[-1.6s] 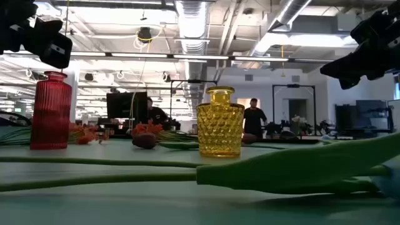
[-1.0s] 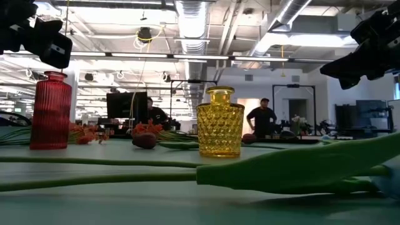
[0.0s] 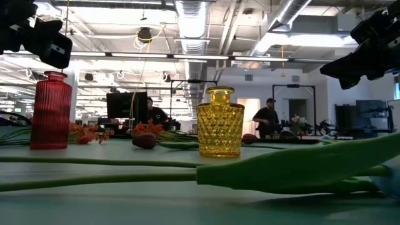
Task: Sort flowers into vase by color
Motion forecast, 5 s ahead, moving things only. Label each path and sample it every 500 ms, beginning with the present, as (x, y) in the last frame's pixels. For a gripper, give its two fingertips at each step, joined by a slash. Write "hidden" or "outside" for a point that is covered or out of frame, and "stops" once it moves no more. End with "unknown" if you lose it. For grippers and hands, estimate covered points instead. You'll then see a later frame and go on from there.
blue flower with green stem: (339, 141) (339, 141) (339, 141) (339, 141) (339, 141) (339, 141) (339, 141) (339, 141) (339, 141) (339, 141) (305, 125)
robot's left gripper: (56, 26)/(34, 12) (56, 26)/(34, 12) (59, 25)/(38, 13) (78, 10)/outside (113, 17)/(105, 7) (139, 18)/(133, 12) (140, 14)/(135, 11) (141, 13)/(135, 9) (140, 18)/(134, 14) stops
robot's right gripper: (323, 70)/(321, 73) (323, 70)/(321, 73) (323, 70)/(321, 73) (321, 50)/(318, 53) (320, 46)/(318, 51) (337, 91)/(340, 92) (341, 121)/(348, 121) (341, 130)/(355, 128) (338, 146)/(354, 145) (340, 154)/(354, 153) (301, 127)/(302, 128)

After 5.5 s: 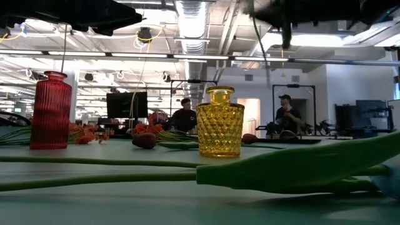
blue flower with green stem: (254, 22) (239, 18) (224, 14) (218, 19) (216, 33) (211, 48) (209, 67) (208, 73) stops
robot's left gripper: (140, 18)/(135, 14) (142, 19)/(138, 16) (143, 22)/(139, 18) (143, 22)/(138, 19) (143, 23)/(139, 19) (143, 22)/(139, 19) (143, 21)/(139, 16) outside outside outside (179, 104)/(159, 105)
robot's right gripper: (248, 14)/(248, 15) outside outside outside outside (207, 6)/(207, 23) (256, 17)/(252, 39) outside outside outside outside

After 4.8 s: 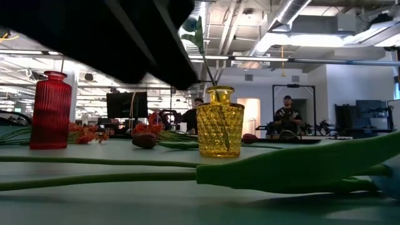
blue flower with green stem: (250, 174) (247, 170) (248, 137) (250, 97) (119, 31) (68, 7) (86, 9) (98, 11) (103, 15) (112, 18) hidden
robot's left gripper: (186, 77)/(150, 71) (140, 167)/(113, 179) (129, 191)/(113, 197) (170, 116)/(170, 116) outside outside outside outside outside outside outside
robot's right gripper: outside outside outside outside outside outside/(272, 23) outside outside outside outside/(152, 6) outside

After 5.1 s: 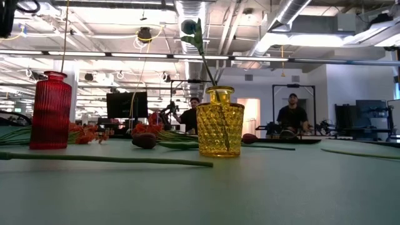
blue flower with green stem: hidden hidden (72, 11) (77, 12) (81, 13) hidden (228, 22) (252, 24) (262, 18) (252, 18) (243, 25)
robot's left gripper: outside outside outside outside outside outside outside outside outside outside (145, 2)/outside
robot's right gripper: outside outside outside outside outside outside outside (245, 0)/(245, 1) outside outside (240, 22)/(240, 22)

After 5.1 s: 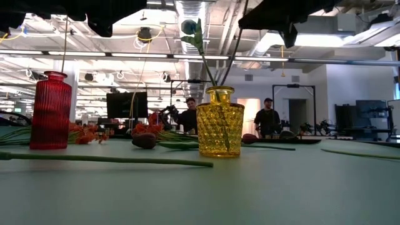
blue flower with green stem: (241, 26) (237, 32) (231, 44) (231, 56) (231, 68) stops
long-stemmed flower with narrow leaves: (375, 156) (375, 156) (375, 156) (375, 156) (375, 156) (375, 156) (375, 156) (374, 156) (372, 157) (313, 95) (241, 19)
robot's left gripper: (145, 2)/outside (144, 7)/outside (144, 4)/outside (144, 4)/outside (144, 2)/outside (144, 3)/outside (150, 21)/(144, 9) (150, 20)/(143, 9) (150, 18)/(143, 5) stops
robot's right gripper: (239, 24)/(239, 24) (232, 38)/(232, 39) (228, 36)/(229, 40) (242, 31)/(239, 53) (347, 58)/(309, 73) outside/(370, 125) outside/(372, 156) outside/(372, 170) outside/(384, 168) (397, 159)/(397, 158) (281, 10)/(280, 10)

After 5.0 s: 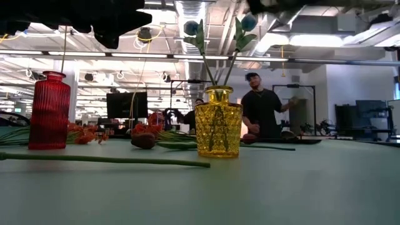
long-stemmed flower with narrow leaves: (241, 19) (198, 22) (208, 25) (212, 34) (216, 47) (215, 55) (213, 63) stops
robot's left gripper: (150, 17)/(144, 5) (150, 17)/(144, 4) (149, 21)/(141, 7) (149, 20)/(141, 7) (149, 20)/(141, 7) (149, 20)/(141, 7) (148, 15)/(138, 0) outside (121, 6)/outside (124, 13)/outside (125, 17)/(101, 1)
robot's right gripper: (281, 10)/(280, 10) outside outside outside (216, 11)/(214, 14) (217, 33)/(217, 38) (237, 28)/(233, 51) outside/(271, 19) outside/(201, 26) (71, 110)/(94, 118) (78, 145)/(99, 143)

